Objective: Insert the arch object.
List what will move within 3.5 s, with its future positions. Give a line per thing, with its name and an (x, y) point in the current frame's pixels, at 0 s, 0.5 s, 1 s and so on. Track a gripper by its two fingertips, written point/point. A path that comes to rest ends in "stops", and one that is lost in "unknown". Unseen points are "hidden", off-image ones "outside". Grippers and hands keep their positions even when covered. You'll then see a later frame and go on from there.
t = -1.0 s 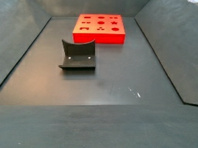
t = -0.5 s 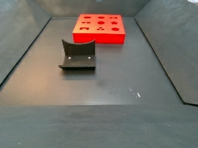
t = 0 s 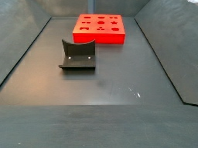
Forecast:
blue arch peg: (91, 1) (86, 4) (82, 7) (78, 9) (78, 10) (78, 14) (81, 15) (83, 17)
robot gripper: outside outside outside (78, 7)/(79, 5) (77, 8)/(78, 6) (78, 12)/(78, 10) (80, 14)/(80, 12) (82, 16)/(82, 14)

